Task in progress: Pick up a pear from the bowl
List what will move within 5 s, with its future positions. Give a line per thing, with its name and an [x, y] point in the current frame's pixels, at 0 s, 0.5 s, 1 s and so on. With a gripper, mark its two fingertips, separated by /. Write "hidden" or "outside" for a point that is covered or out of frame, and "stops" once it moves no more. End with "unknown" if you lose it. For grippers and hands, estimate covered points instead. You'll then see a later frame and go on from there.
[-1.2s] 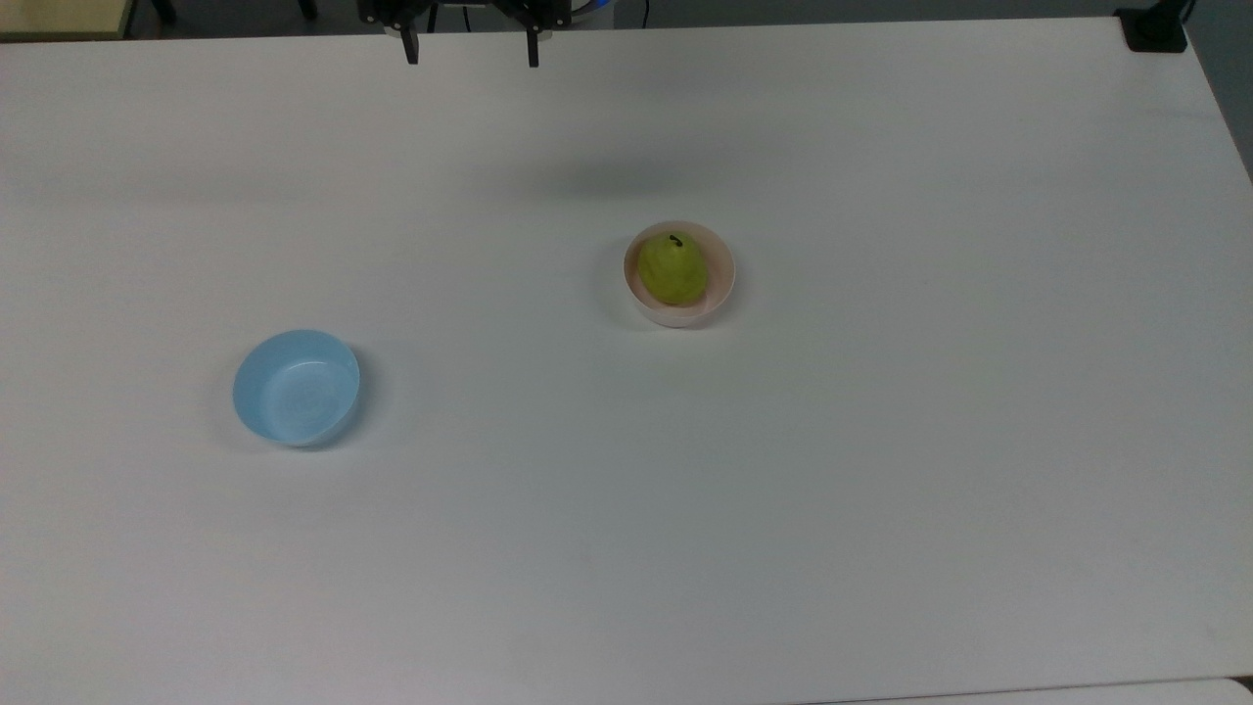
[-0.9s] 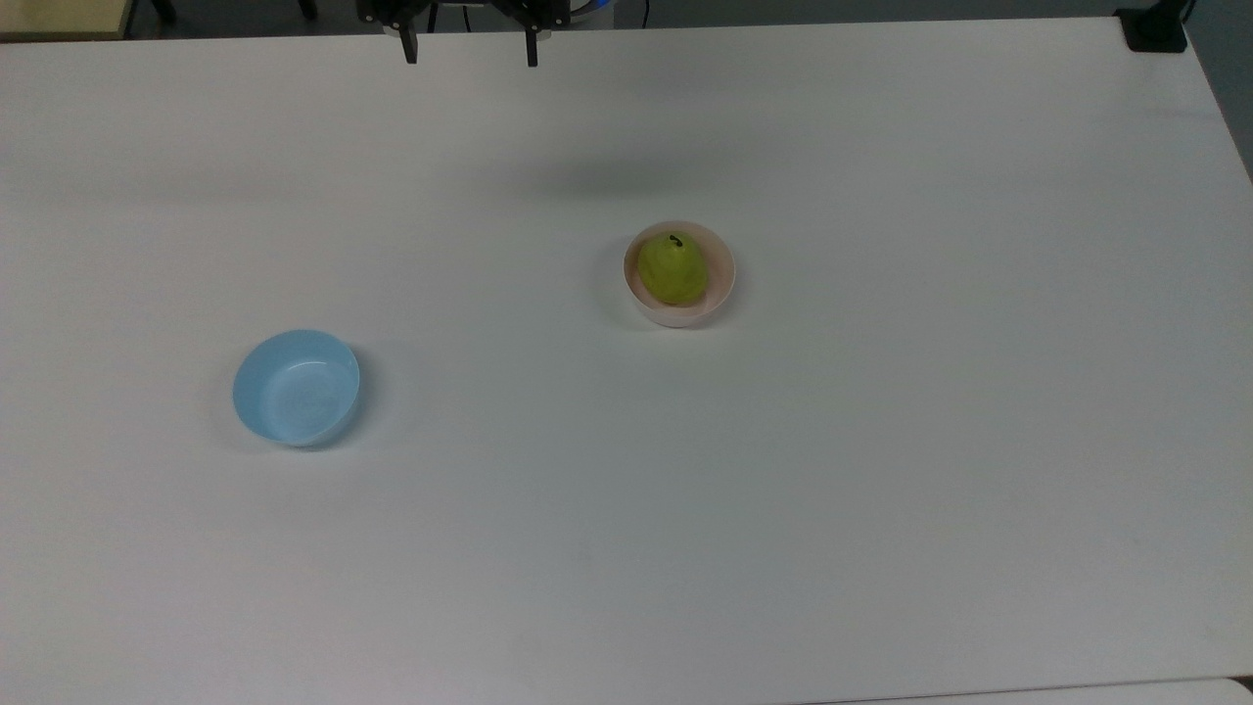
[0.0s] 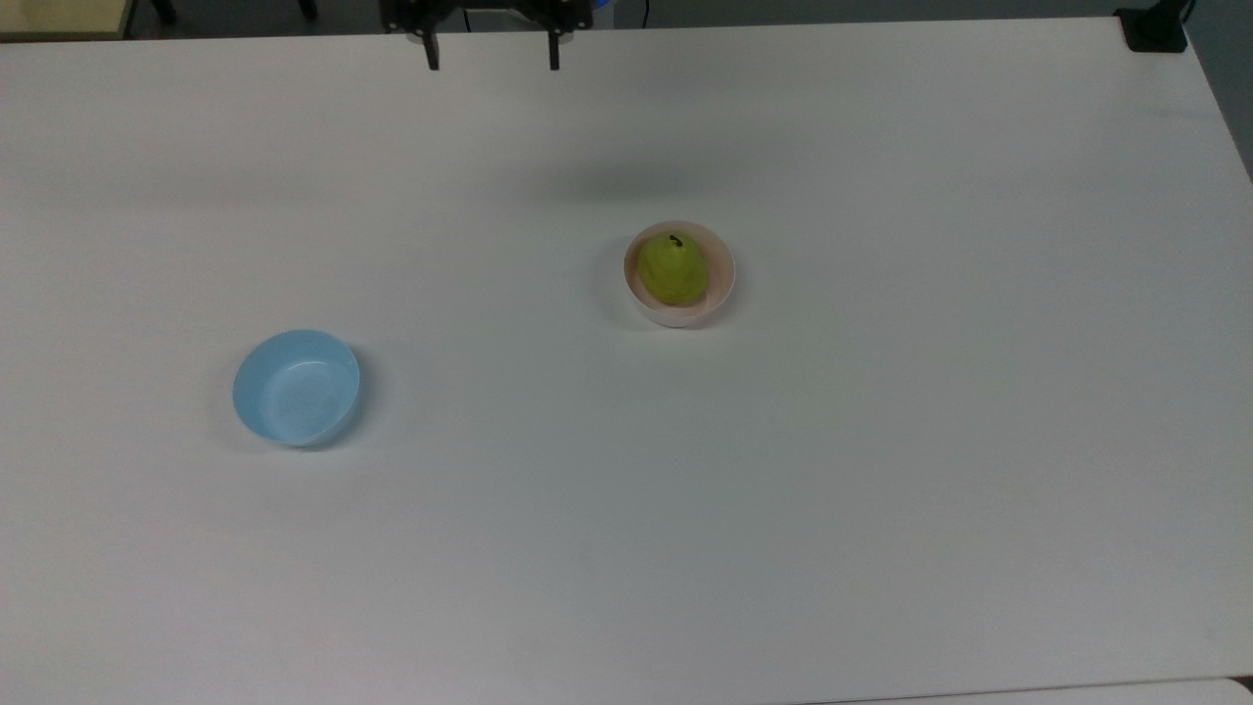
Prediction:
green pear: [673, 268] [673, 268] [673, 268] [673, 268] [673, 268] [674, 268] [677, 262] [645, 234] [545, 228] [455, 242] [442, 271]
gripper: [446, 72]/[550, 71] [568, 116]/[666, 103] [623, 204]/[711, 186] [640, 264]/[721, 244] [647, 283]/[719, 264] [658, 297]/[712, 282] [659, 294]/[710, 281] [638, 244]/[693, 233] [505, 239]/[564, 232] [423, 257]/[480, 249] [421, 295]/[475, 288]

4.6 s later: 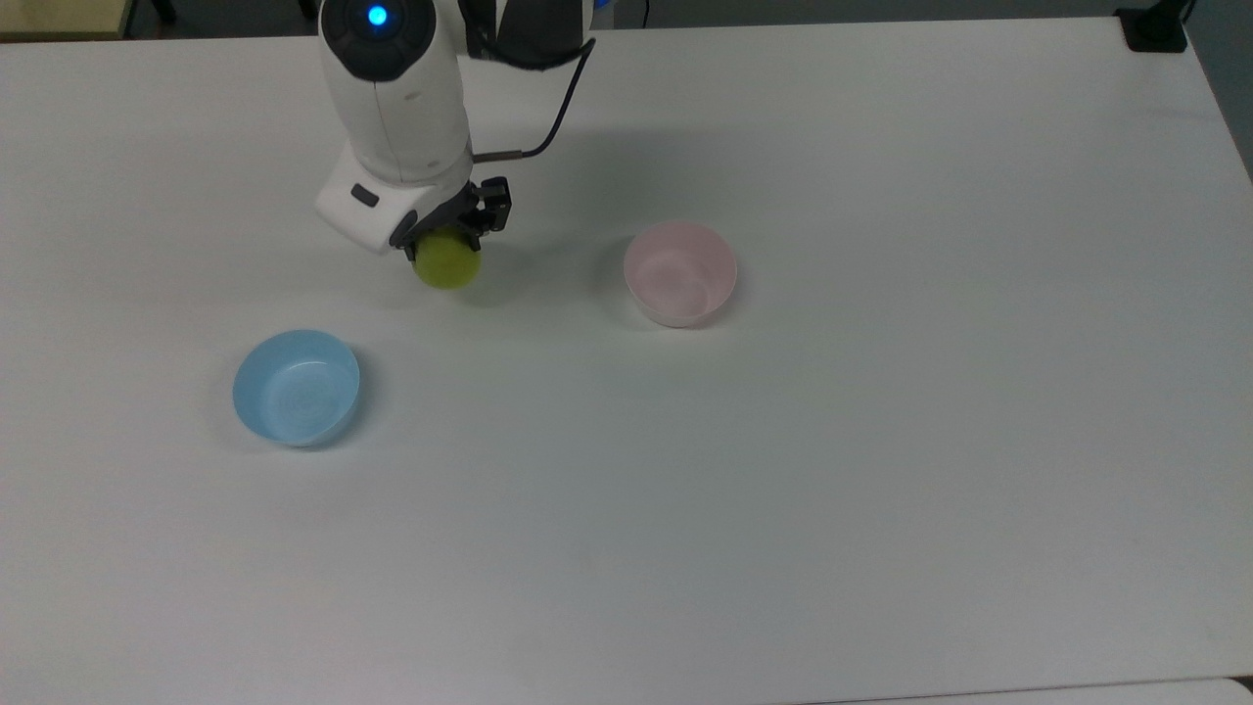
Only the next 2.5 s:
gripper: [423, 270]/[479, 263] [420, 299]/[474, 292] [385, 285]/[471, 277] [407, 189]/[504, 193] [437, 55]/[540, 58] [444, 55]/[546, 59]

